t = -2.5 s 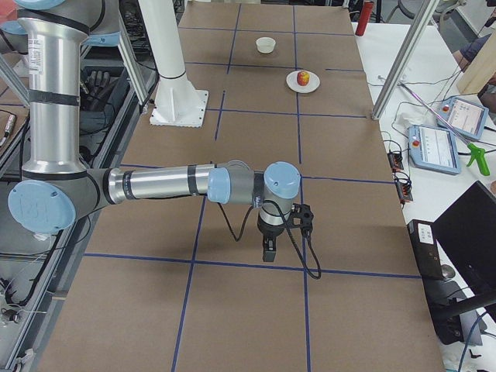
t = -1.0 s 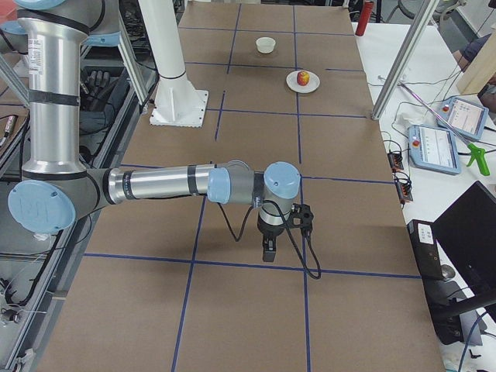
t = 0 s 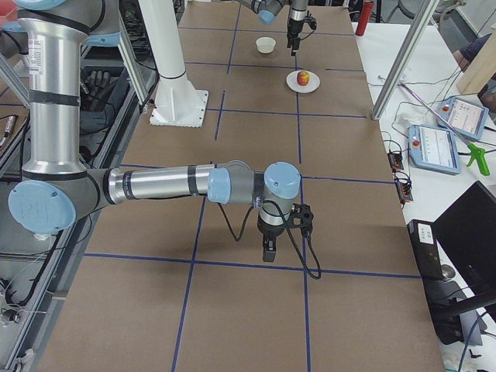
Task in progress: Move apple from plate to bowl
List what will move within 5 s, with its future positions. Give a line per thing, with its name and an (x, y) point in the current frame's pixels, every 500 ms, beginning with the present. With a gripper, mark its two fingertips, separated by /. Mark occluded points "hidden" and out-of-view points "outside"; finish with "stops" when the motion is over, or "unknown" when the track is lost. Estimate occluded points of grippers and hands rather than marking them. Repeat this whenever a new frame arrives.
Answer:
red-yellow apple: (303, 78) (303, 78) (303, 78) (303, 78) (303, 78) (303, 78) (298, 69) (289, 54) (279, 39) (269, 35) (265, 37)
robot's left gripper: (286, 51)/(289, 58) (296, 65)/(302, 72) (299, 70)/(306, 77) (296, 75)/(303, 82) (294, 79)/(300, 86) (296, 79)/(302, 86) (300, 75)/(305, 80) (288, 51)/(291, 56) (267, 36)/(268, 42) (262, 35)/(263, 41) (264, 40)/(265, 46)

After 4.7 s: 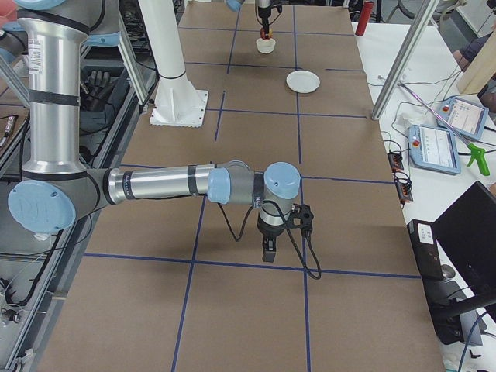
red-yellow apple: (266, 33) (265, 39) (265, 42) stops
robot's left gripper: (263, 37)/(264, 43) (263, 41)/(264, 47) (262, 44)/(263, 50) (262, 44)/(263, 50) (261, 40)/(262, 48) (259, 21)/(259, 28) outside outside stops

